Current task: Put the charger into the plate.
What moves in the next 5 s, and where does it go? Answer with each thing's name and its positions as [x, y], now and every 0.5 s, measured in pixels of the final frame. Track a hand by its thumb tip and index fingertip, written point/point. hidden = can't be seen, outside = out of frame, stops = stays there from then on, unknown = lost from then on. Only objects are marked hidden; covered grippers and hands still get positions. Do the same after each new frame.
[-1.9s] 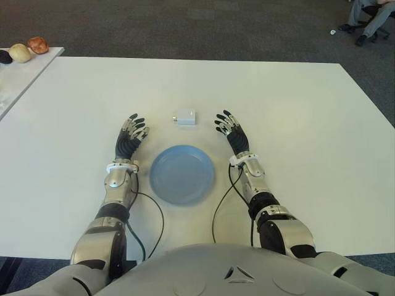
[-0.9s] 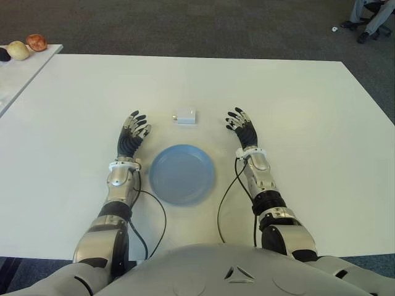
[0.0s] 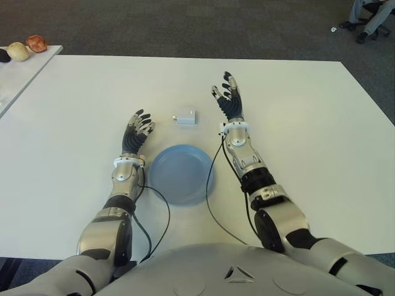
white charger: [185, 117] [185, 117] [185, 117] [185, 117] [185, 117] [185, 117] [185, 117] [184, 117] [183, 117] [180, 117] [177, 117]
right robot hand: [214, 86]/[225, 72] [192, 85]/[204, 64] [189, 100]/[197, 77] [187, 115]/[189, 89] [193, 121]/[191, 95] [201, 128]/[193, 102] [202, 132]/[193, 106] [203, 135]/[193, 110] [204, 139]/[194, 113] [199, 137]/[188, 110] [193, 134]/[182, 107]

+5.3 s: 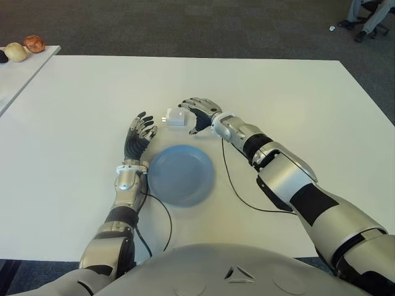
white charger: [175, 117] [175, 117] [175, 117] [175, 117] [175, 117] [175, 117] [175, 118] [176, 118] [184, 117] [201, 114] [212, 115]
left robot hand: [156, 127]/[145, 112] [157, 127]/[145, 112] [157, 127]/[146, 112] [158, 126]/[146, 112] [159, 128]/[147, 113] [161, 133]/[150, 118] stops
right robot hand: [189, 133]/[178, 105] [189, 134]/[177, 106] [188, 135]/[176, 107] [187, 136]/[175, 108] [187, 139]/[175, 112] [187, 143]/[177, 117] [187, 143]/[178, 118] [189, 143]/[179, 118] [198, 142]/[187, 116] [214, 138]/[204, 113] [227, 137]/[215, 113]

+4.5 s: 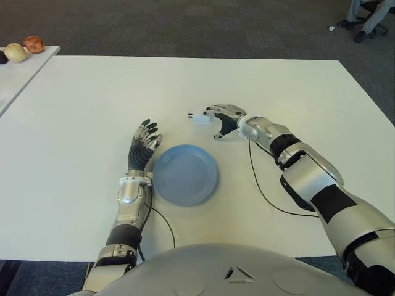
white charger: [201, 114] [212, 115] [218, 115] stops
right robot hand: [214, 138]/[204, 113] [227, 137]/[215, 113] [236, 139]/[222, 114] [243, 144]/[227, 119] [252, 157]/[231, 131] [252, 168]/[227, 140] [242, 161]/[220, 128] [232, 153]/[214, 117] [222, 143]/[209, 110] [212, 133]/[203, 103] [208, 134]/[203, 106]

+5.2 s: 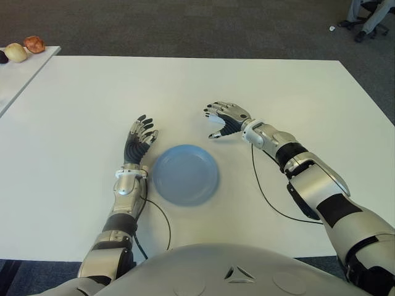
white charger: [218, 115] [218, 115] [218, 115] [224, 116] [232, 118] [242, 123] [250, 130] [256, 138] [258, 146] [257, 152] [257, 152]
right robot hand: [209, 137]/[204, 110] [210, 138]/[206, 112] [211, 136]/[209, 112] [216, 135]/[215, 110] [227, 137]/[225, 112] [239, 142]/[235, 118] [248, 148]/[243, 123] [254, 155]/[248, 129] [255, 164]/[247, 137] [254, 168]/[245, 139] [253, 159]/[247, 127]

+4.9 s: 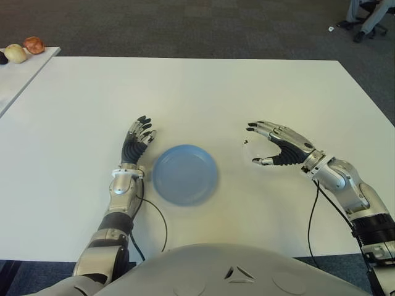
right robot hand: [252, 160]/[246, 129] [254, 156]/[252, 121] [253, 152]/[252, 117] [255, 149]/[253, 119] [256, 151]/[253, 124] [256, 156]/[252, 131] [256, 158]/[252, 135] [253, 159]/[249, 136] [252, 159]/[247, 137] [250, 160]/[244, 137] [249, 160]/[243, 137]

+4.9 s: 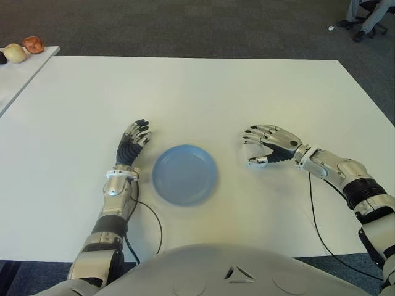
left robot hand: [151, 133]/[144, 120] [151, 133]/[144, 120] [151, 133]/[145, 120] [151, 133]/[145, 121] [151, 133]/[145, 121] [151, 133]/[145, 121] [150, 133]/[144, 121] [144, 135]/[139, 123] [143, 136]/[137, 124] stops
right robot hand: [249, 160]/[243, 137] [248, 158]/[243, 135] [247, 156]/[243, 131] [245, 157]/[240, 133] [245, 160]/[239, 136] [244, 163]/[238, 139] [244, 164]/[238, 139] stops

